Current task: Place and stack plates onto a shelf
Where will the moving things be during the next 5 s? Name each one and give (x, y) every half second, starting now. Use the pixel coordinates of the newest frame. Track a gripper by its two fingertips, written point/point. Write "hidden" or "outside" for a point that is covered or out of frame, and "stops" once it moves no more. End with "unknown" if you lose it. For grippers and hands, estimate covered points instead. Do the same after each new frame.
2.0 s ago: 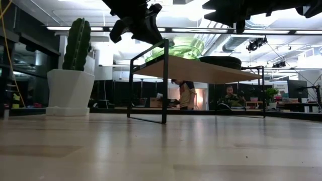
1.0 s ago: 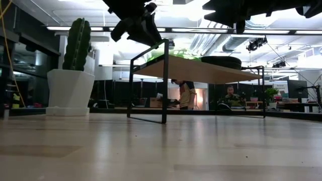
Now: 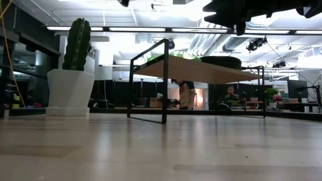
robot's left gripper: outside outside outside (98, 0)/(98, 0) (98, 0)/(98, 0) outside outside outside stops

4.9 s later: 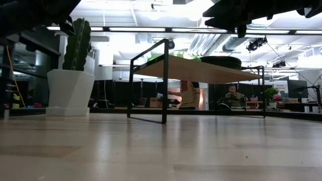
robot's left gripper: outside outside outside (77, 12)/(77, 12) (73, 34)/(73, 34) stops
robot's right gripper: (204, 15)/(206, 23) (206, 12)/(208, 20) (208, 14)/(211, 22) (210, 13)/(212, 21) (210, 10)/(211, 18) (210, 11)/(212, 20) (236, 38)/(236, 39) (242, 35)/(242, 35) (246, 46)/(246, 46) (250, 50)/(250, 50) (264, 46)/(264, 46)

